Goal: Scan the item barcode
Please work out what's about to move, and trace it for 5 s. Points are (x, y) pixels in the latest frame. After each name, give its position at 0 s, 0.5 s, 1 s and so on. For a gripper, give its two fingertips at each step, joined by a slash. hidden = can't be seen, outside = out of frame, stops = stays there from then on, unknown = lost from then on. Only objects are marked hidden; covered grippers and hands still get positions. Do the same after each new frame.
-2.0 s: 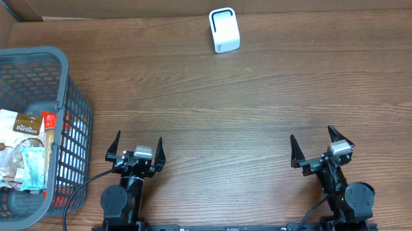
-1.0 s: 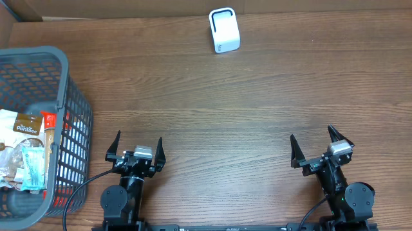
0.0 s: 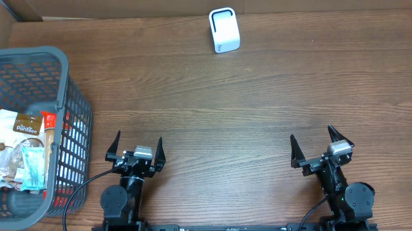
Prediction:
white and brown food pouch: (17, 150) (17, 150) (17, 150) (17, 150) (17, 150) (17, 150) (17, 150) (17, 150) (17, 150) (20, 145) (21, 141)
robot's left gripper: (122, 133)/(157, 139) (122, 133)/(157, 139) (121, 135)/(156, 137) (113, 132)/(149, 132) (110, 103)/(149, 104) (115, 70)/(151, 70) outside/(13, 94) (7, 153)/(24, 123) (31, 152)/(53, 134) (42, 153)/(61, 139) (50, 142)/(70, 130)
robot's right gripper: (294, 137)/(329, 127) (294, 137)/(328, 127) (293, 137)/(327, 127) (297, 137)/(333, 127) (301, 124)/(338, 112) (287, 110)/(318, 97) (284, 116)/(314, 104) (285, 115)/(315, 103) (281, 117)/(311, 108) stops

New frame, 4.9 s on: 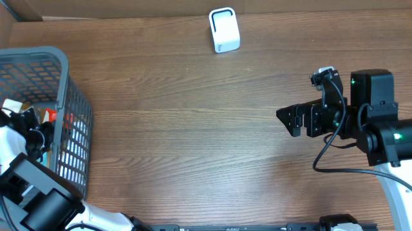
orange spaghetti packet: (54, 156) (54, 156) (57, 154) (44, 140) (30, 90) (102, 73) (182, 85) (238, 105) (234, 117) (232, 124) (232, 124)
small teal packet: (36, 167) (37, 166) (42, 164) (42, 158) (46, 161) hidden (46, 161) stops
white and brown food pouch: (21, 141) (22, 140) (27, 141) (29, 141) stops
robot's left gripper: (50, 145)/(69, 132) (53, 137)/(72, 125) (69, 133)/(71, 131) (40, 110)/(42, 109) (5, 40)/(9, 39) (113, 36)/(116, 35) (195, 50)/(197, 49) (241, 83)/(243, 83) (220, 95)/(245, 86) (196, 72)/(228, 73) (66, 68)/(104, 48)

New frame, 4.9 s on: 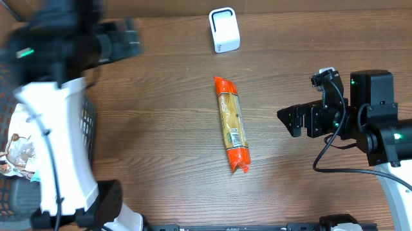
white tube with gold cap: hidden hidden hidden hidden hidden hidden hidden (36, 106) (42, 56) (140, 79) (204, 107)
robot's left gripper: (92, 55)/(131, 40) (8, 110)/(38, 77) (21, 125)/(45, 97) (58, 144)/(79, 121) (69, 148)/(88, 129) (70, 155)/(84, 142) (74, 147)/(74, 147) (21, 97)/(21, 96) (58, 54)/(59, 54) (167, 65)/(168, 65) (213, 109)/(213, 109)

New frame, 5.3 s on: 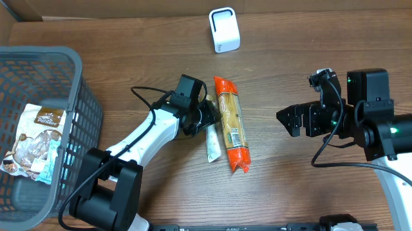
small teal packet: (51, 162) (51, 162) (51, 162) (51, 162) (51, 162) (51, 162) (54, 162) (57, 162) (53, 156) (46, 144) (42, 134)
white and brown food pouch: (37, 142) (37, 142) (37, 142) (37, 142) (37, 142) (37, 142) (39, 141) (45, 134) (46, 133) (48, 134) (51, 136)
robot's left gripper: (205, 124)/(219, 116) (205, 107)/(225, 101) (109, 60)/(137, 45) (5, 142)/(21, 109) (30, 164)/(47, 135) (41, 164)/(62, 144) (47, 167)/(67, 150) (62, 163)/(70, 156) (68, 161)/(68, 161) (18, 122)/(18, 122) (14, 120)/(34, 98)

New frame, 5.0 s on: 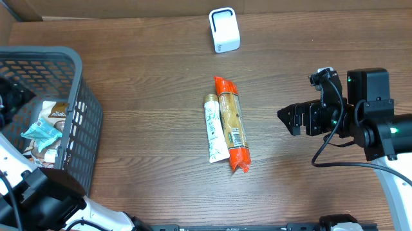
small teal packet: (42, 134) (43, 134) (45, 134) (41, 131) (33, 113) (39, 68) (153, 87) (191, 119) (191, 124) (192, 117) (192, 117)
robot's left gripper: (14, 120)/(34, 98) (30, 151)/(42, 125) (42, 152)/(50, 131) (46, 140)/(46, 140) (24, 122)/(24, 122) (55, 77)/(55, 77) (169, 103)/(169, 103) (191, 133)/(191, 133) (188, 128)/(208, 110) (156, 88)/(187, 76) (31, 117)/(57, 85)

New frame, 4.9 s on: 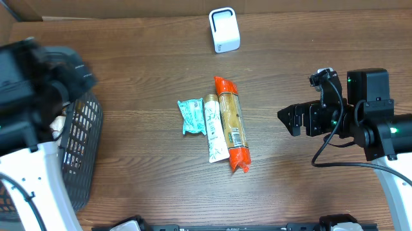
white and brown food pouch: (53, 133) (53, 133) (53, 133) (53, 133) (53, 132) (54, 125) (56, 116) (53, 104) (47, 94) (57, 122) (50, 156)
robot's left gripper: (49, 99)/(80, 72) (37, 166)/(50, 132) (44, 167)/(59, 137) (49, 181)/(63, 151) (48, 178)/(60, 148) (48, 156)/(61, 130) (63, 136)/(68, 126) (67, 121)/(67, 121) (43, 110)/(43, 110) (32, 104)/(32, 104) (39, 134)/(49, 106)

